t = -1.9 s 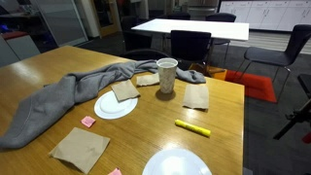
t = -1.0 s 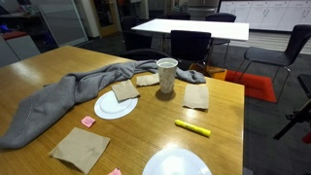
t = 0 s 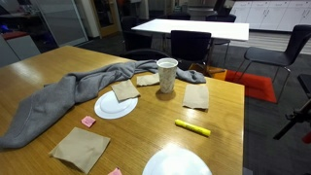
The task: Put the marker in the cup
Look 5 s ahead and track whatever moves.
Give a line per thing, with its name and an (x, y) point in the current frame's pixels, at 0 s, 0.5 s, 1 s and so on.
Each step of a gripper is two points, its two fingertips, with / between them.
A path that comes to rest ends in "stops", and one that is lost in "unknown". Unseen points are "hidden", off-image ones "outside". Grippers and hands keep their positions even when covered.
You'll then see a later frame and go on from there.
gripper: (216, 11)/(220, 20) (208, 39)/(207, 52) (205, 66)/(203, 82) (198, 81)/(192, 97) (195, 90)/(187, 106) (196, 92)/(189, 108) (194, 98)/(187, 116) (193, 105)/(187, 123) (192, 111)/(186, 130) (190, 114)/(184, 132) (186, 121)/(184, 129)

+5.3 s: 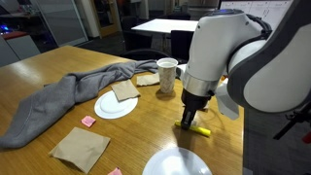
yellow marker: (192, 128) (188, 119) (177, 95) (166, 70) (161, 60) (157, 54) (151, 45) hidden hidden hidden (181, 26)
gripper: (186, 124)/(184, 127) (181, 117)/(180, 121) (172, 88)/(170, 92) (154, 61)/(151, 64) (153, 61)/(151, 63) (150, 53)/(147, 55) (146, 39)/(142, 42) (150, 23)/(145, 25) (157, 16)/(152, 16) (177, 5)/(171, 5) (188, 8)/(183, 8)

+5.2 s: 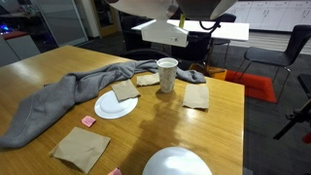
yellow marker: (181, 26) (179, 39) (176, 51) (174, 61) (171, 69) hidden hidden hidden hidden hidden hidden
gripper: (187, 12)/(182, 12) (183, 24)/(178, 24) (181, 32)/(177, 32) (178, 37)/(173, 37) (173, 41)/(168, 42) (169, 43)/(165, 43) (170, 49)/(165, 49) (172, 54)/(165, 55) (174, 50)/(156, 54) (171, 32)/(149, 35) outside/(153, 1)

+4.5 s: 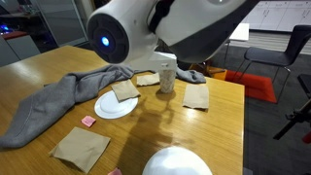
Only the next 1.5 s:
gripper: (171, 31)/(149, 33) outside outside unknown

